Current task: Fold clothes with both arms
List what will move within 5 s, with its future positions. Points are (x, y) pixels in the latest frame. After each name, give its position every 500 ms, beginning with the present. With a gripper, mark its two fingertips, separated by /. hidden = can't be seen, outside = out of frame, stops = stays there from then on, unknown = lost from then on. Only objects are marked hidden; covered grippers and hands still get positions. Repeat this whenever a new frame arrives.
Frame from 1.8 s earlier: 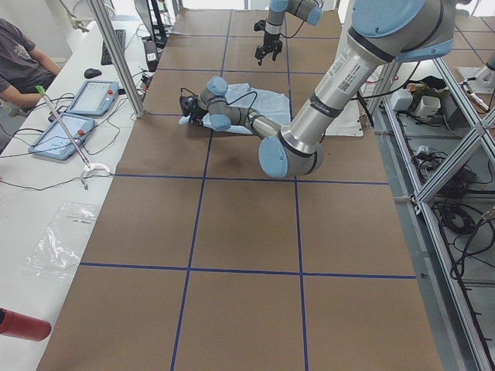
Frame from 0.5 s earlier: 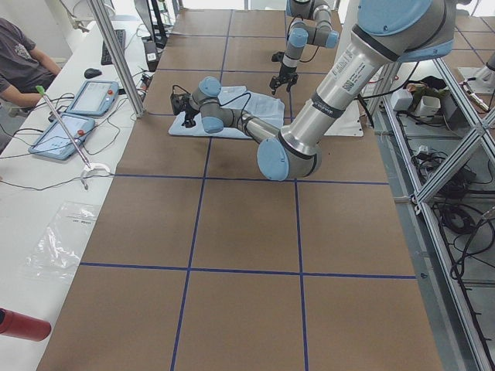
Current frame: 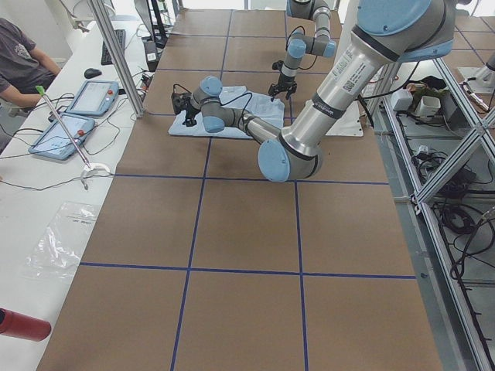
robot's left gripper: (184, 124)/(181, 111) (184, 122)/(182, 109) (186, 124)/(183, 111) (187, 125)/(184, 112) (195, 123)/(192, 110) (240, 125)/(234, 111) (273, 137)/(264, 122) (283, 139)/(274, 126) (283, 138)/(278, 131) (280, 131)/(280, 131) (282, 114)/(282, 114)
robot's right gripper: (272, 101)/(285, 100) (272, 102)/(284, 100) (272, 103)/(283, 101) (276, 103)/(276, 103) (275, 101)/(275, 101) (275, 98)/(276, 98) (276, 98)/(276, 98) (277, 98)/(277, 98) (277, 98)/(277, 98) (277, 98)/(278, 98) (284, 89)/(284, 89)

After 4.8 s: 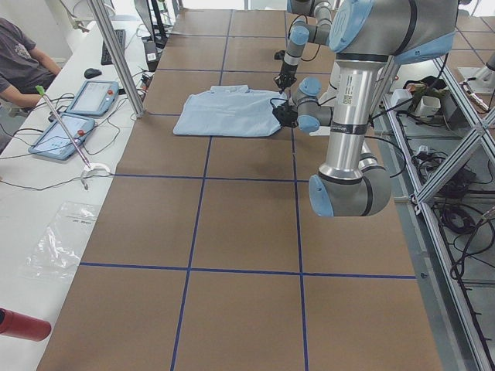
light blue shirt: (230, 112) (227, 111) (224, 111) (220, 110) (216, 109) stops
robot's left gripper: (281, 124)/(281, 124) (278, 101)/(278, 101) (245, 94)/(245, 94) (221, 101)/(221, 101) (196, 110)/(196, 110) (187, 122)/(187, 121) (182, 130)/(179, 117) (181, 133)/(179, 118) (186, 152)/(191, 137) (193, 184)/(204, 168) (185, 221)/(201, 203)
robot's right gripper: (281, 93)/(281, 93) (280, 84)/(280, 83) (254, 74)/(255, 74) (227, 79)/(227, 79) (208, 86)/(208, 86) (202, 91)/(203, 91) (189, 89)/(200, 88) (189, 80)/(202, 76) (200, 58)/(207, 51) (220, 37)/(222, 30) (228, 23)/(229, 18)

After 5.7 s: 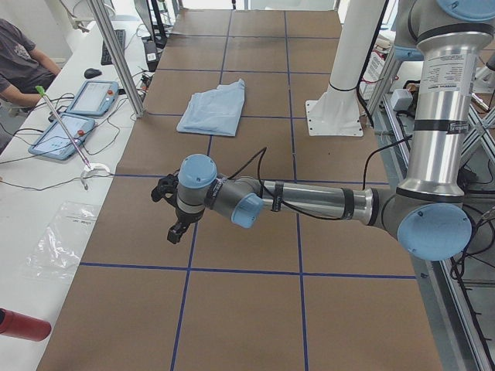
robot's left gripper: (177, 239)/(194, 218) (179, 238)/(196, 216) (179, 235)/(196, 214) (177, 230)/(195, 210) (178, 224)/(196, 204) (178, 223)/(196, 203) (178, 223)/(196, 204) (178, 223)/(196, 204) (178, 230)/(196, 210) (178, 234)/(195, 213) (178, 234)/(195, 214)

